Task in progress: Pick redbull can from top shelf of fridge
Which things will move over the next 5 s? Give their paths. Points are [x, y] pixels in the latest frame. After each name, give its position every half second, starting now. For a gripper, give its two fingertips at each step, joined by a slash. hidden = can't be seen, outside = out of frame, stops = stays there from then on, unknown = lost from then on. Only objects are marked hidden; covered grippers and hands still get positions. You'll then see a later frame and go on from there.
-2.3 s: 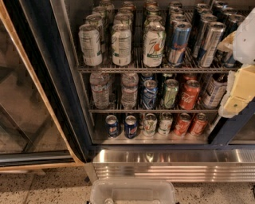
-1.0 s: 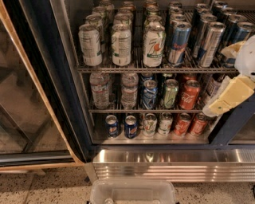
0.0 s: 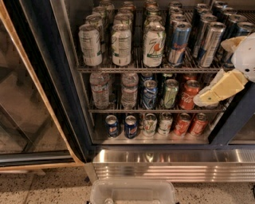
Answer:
robot gripper with yellow fingers: [196, 101]/[222, 43] [190, 97]/[226, 46] [181, 90]/[226, 45] [175, 84]/[226, 43] [172, 80]/[226, 44] [164, 75]/[220, 42] [157, 71]/[214, 40] [153, 69]/[212, 41] [149, 67]/[209, 41] [141, 65]/[201, 41] [135, 63]/[195, 40]

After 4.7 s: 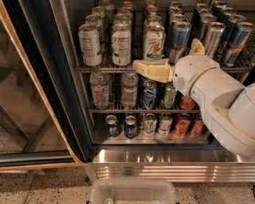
robot gripper with yellow fingers: [135, 64]/[195, 40] [135, 63]/[195, 41] [136, 61]/[197, 41] [138, 61]/[200, 44] [141, 62]/[203, 47] [145, 62]/[203, 49] [151, 59]/[198, 49] [155, 56]/[198, 48] [157, 54]/[198, 47] [157, 53]/[198, 46] [158, 52]/[199, 46]

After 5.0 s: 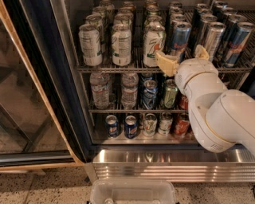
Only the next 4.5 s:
blue and silver Red Bull can: [179, 44] [179, 44] [180, 44] [181, 44] [182, 45] [184, 45] [185, 44] [187, 41] [189, 39] [189, 42]
robot gripper with yellow fingers: [158, 52]/[199, 46] [160, 50]/[196, 45] [169, 42]/[194, 39] [170, 42]/[194, 39] [171, 41]/[192, 39] [173, 41]/[194, 39] [174, 39]/[197, 38] [175, 36]/[200, 35] [177, 35]/[202, 34] [176, 38]/[201, 37]

